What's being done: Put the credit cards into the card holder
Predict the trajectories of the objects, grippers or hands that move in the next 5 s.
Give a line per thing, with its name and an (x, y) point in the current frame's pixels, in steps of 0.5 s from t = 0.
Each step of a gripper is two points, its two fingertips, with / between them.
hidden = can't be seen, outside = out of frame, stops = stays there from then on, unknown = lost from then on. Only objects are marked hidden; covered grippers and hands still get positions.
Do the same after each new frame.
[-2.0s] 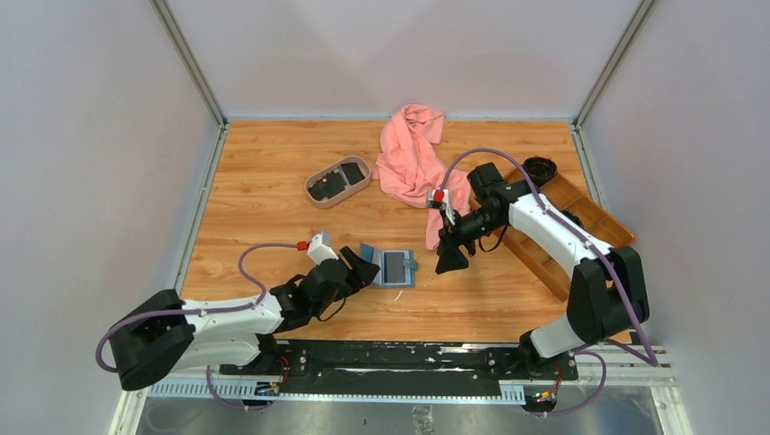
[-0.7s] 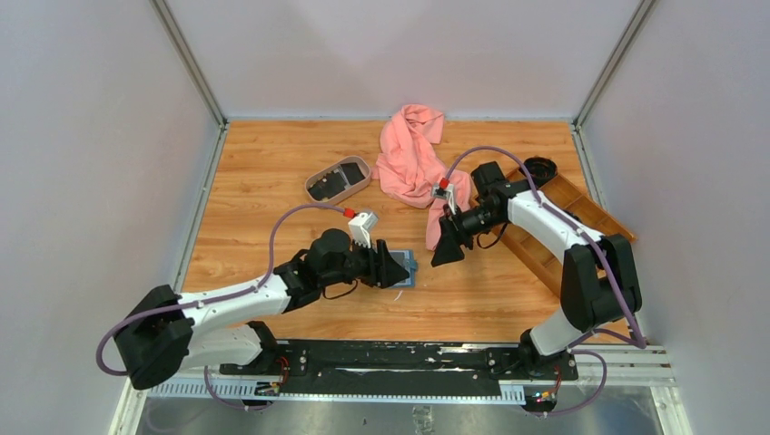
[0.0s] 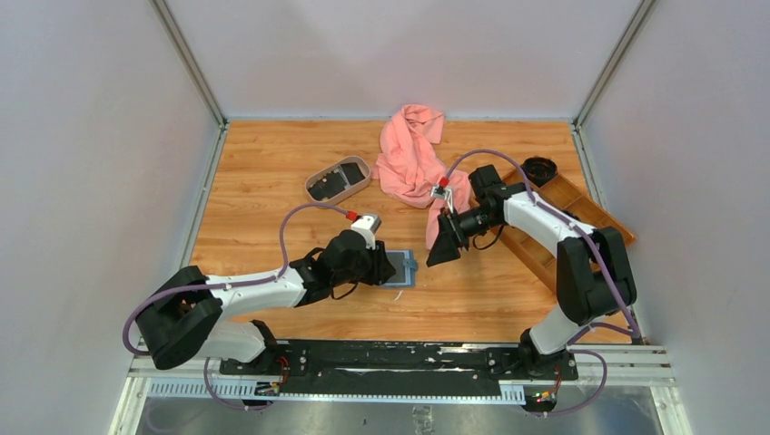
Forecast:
robot's left gripper: (387, 267)/(395, 269) (379, 266)/(387, 268) (375, 267)/(384, 269) (374, 270)/(383, 271) stops
robot's right gripper: (427, 263)/(429, 256) (424, 260)/(427, 253) (422, 260)/(425, 253) (403, 274)/(409, 271) (398, 278)/(405, 278) (396, 278)/(403, 279) (394, 275)/(402, 277) (396, 272)/(405, 272) (396, 271)/(408, 271) (394, 270)/(404, 271) (391, 265)/(398, 267)

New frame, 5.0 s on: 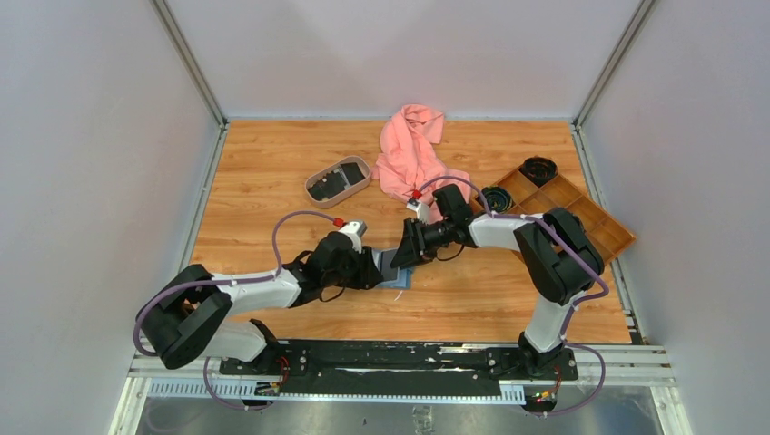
robot's right gripper: (391, 265)/(398, 267) (391, 266)/(397, 268) (389, 261)/(393, 263) (389, 261)/(393, 264) (394, 253)/(399, 257) (395, 254)/(400, 257) (396, 255)/(401, 258) (395, 254)/(401, 258) (396, 255)/(402, 260) (395, 252)/(401, 257) (392, 248)/(400, 253)

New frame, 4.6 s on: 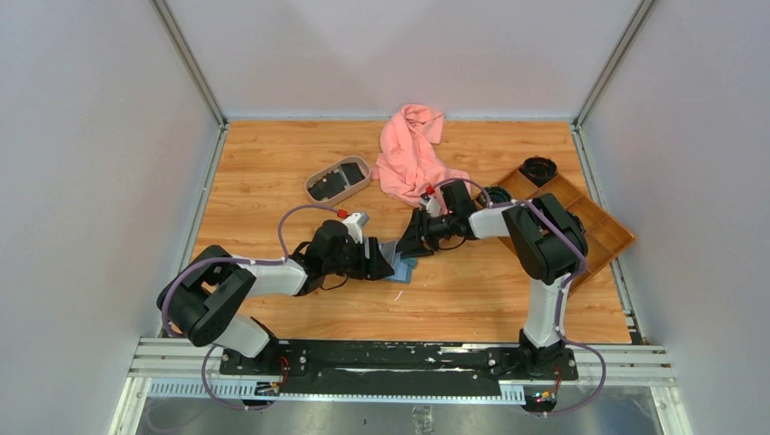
robot's left gripper: (378, 269)/(393, 271) (377, 267)/(396, 269) (368, 262)/(381, 261) (361, 255)/(374, 253) (337, 245)/(361, 244) (320, 236)/(350, 239) (322, 241)/(351, 245) (324, 238)/(352, 241) (324, 239)/(349, 236) (327, 243)/(351, 239) (326, 195)/(349, 190)
robot's right gripper: (395, 250)/(401, 255) (390, 249)/(398, 253) (387, 253)/(395, 256) (389, 253)/(397, 255) (392, 252)/(400, 253) (406, 248)/(414, 244) (442, 224)/(449, 211) (449, 232)/(459, 200) (452, 265)/(456, 234) stops

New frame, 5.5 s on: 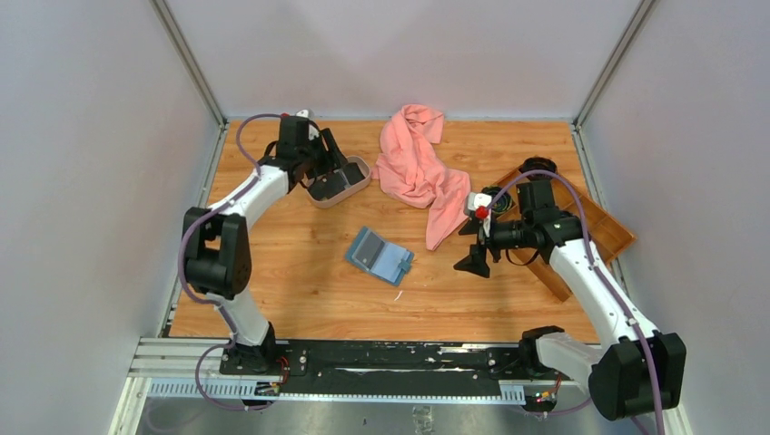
robot's left gripper: (328, 168)/(346, 161) (333, 169)/(346, 163) (341, 174)/(351, 168) (347, 173)/(352, 170) (353, 175)/(359, 171) (357, 169)/(362, 166) (361, 171)/(364, 169) (358, 170)/(359, 169) (352, 173)/(356, 170) (353, 172)/(358, 168) (359, 167)/(364, 163)

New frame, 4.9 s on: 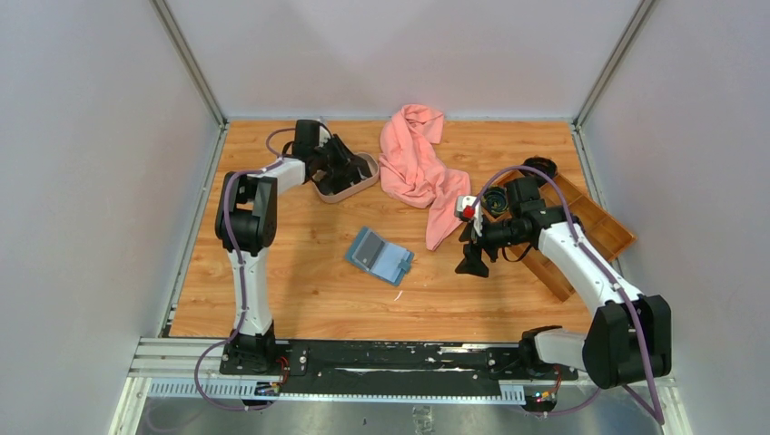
robot's right gripper: (455, 270)/(459, 242) (456, 271)/(459, 242) (452, 264)/(456, 237) (415, 215)/(417, 193) (378, 178)/(385, 171) (361, 161)/(368, 161) (361, 152)/(366, 154) stops

